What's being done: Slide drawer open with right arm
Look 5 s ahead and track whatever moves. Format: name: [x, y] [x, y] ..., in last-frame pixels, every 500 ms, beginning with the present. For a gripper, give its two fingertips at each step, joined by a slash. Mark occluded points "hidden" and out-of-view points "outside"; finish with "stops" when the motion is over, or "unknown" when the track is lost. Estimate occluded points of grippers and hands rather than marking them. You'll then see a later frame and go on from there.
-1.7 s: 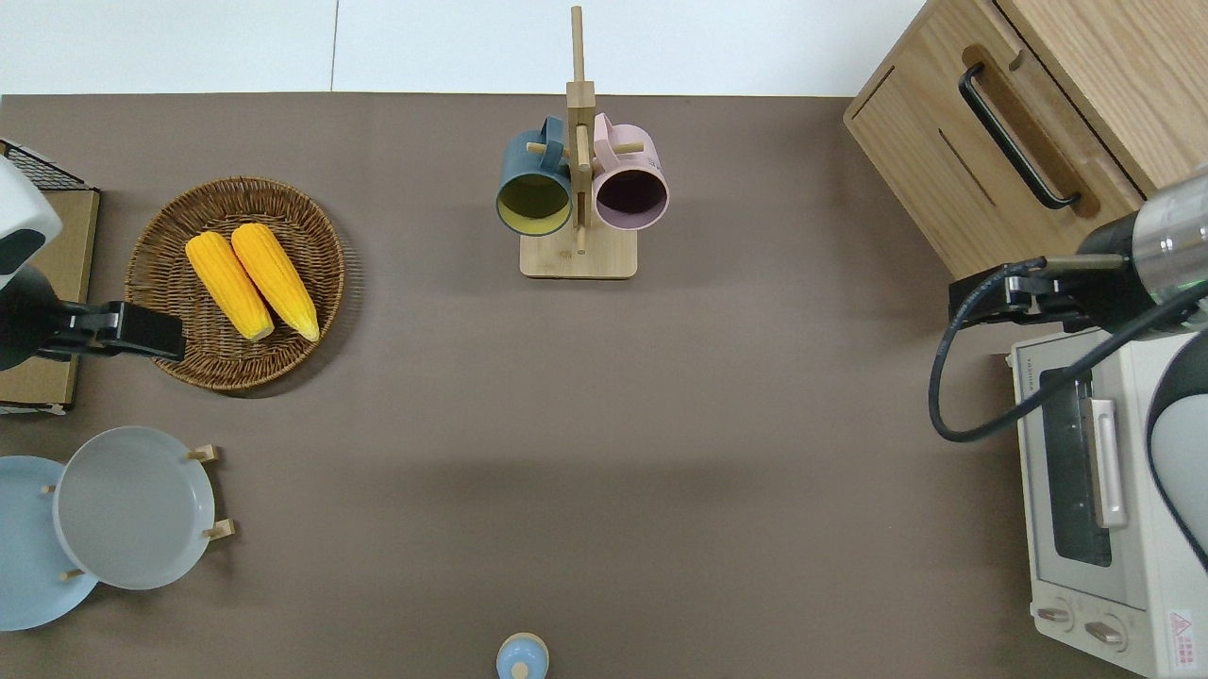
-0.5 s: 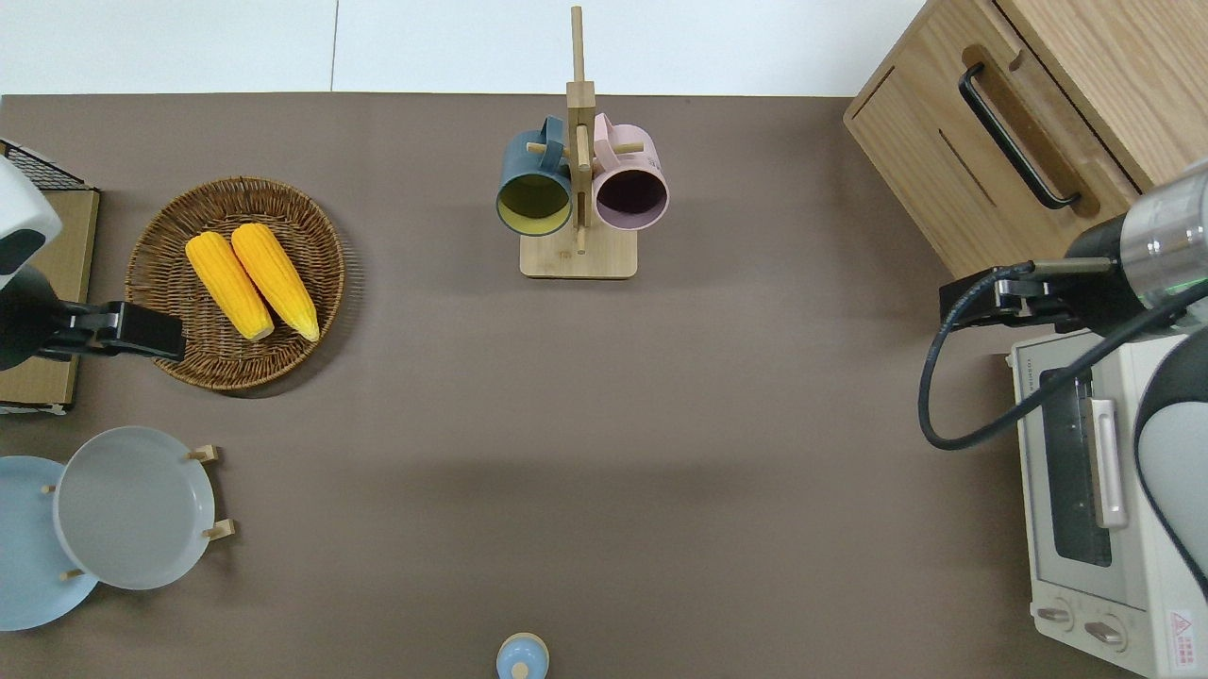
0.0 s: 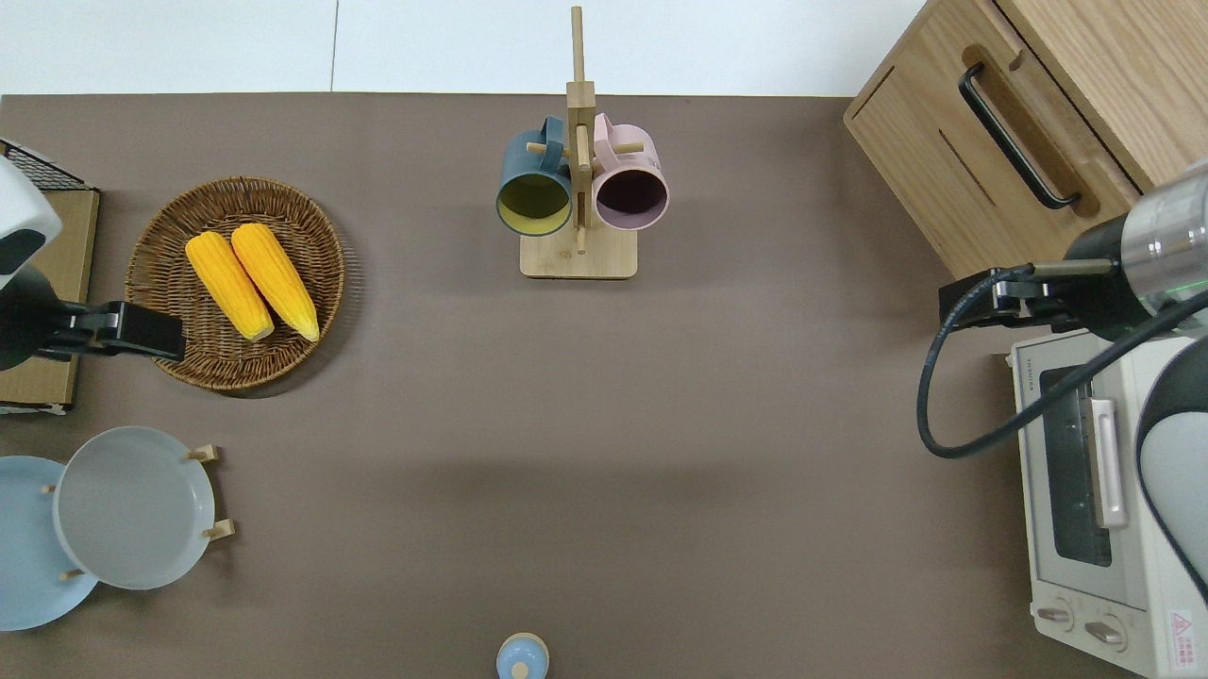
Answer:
wooden drawer with black handle: [1138, 72] [1138, 72] [1138, 72] [1138, 72] [1138, 72] [1138, 72] [1138, 72] [1138, 72] [1138, 72] [1138, 72] [1108, 90]
right gripper: [940, 294]/[942, 319] [965, 297]/[969, 323] [970, 298]/[974, 324] [958, 292]/[962, 319] [1023, 238]/[1032, 265] [1019, 185]/[1031, 208] [1019, 160]/[1029, 178] [1045, 143]/[1053, 157] [1048, 120]/[1055, 133] [1031, 118]/[1038, 130] [990, 143]/[996, 154]

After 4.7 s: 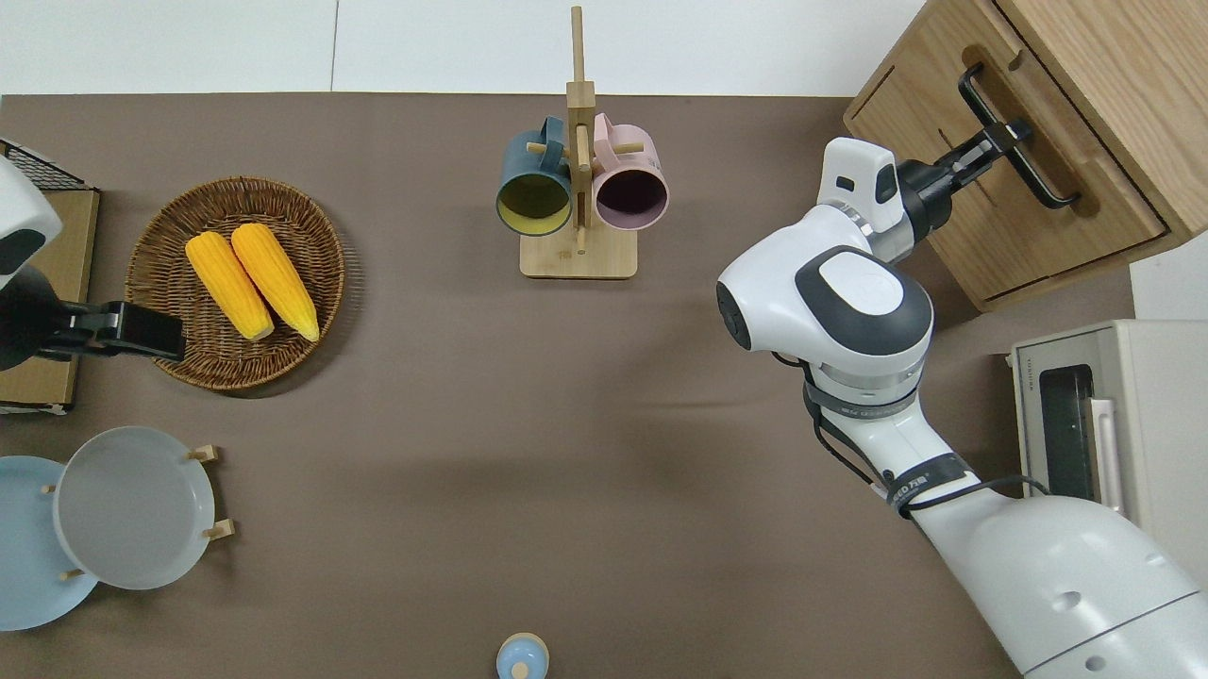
wooden drawer with black handle: [1138, 72] [1082, 106] [1025, 140] [971, 172] [962, 179] [952, 185] [944, 191] stops
right gripper: [1023, 124]/[1029, 136] [961, 159]/[967, 169] [899, 193]/[905, 203] [841, 225]/[847, 234] [832, 229]/[837, 239] [822, 234]/[828, 245] [816, 242]/[822, 254] [834, 275]/[840, 291] [852, 308]/[858, 327] [872, 329]/[878, 352] [902, 306]/[907, 329]

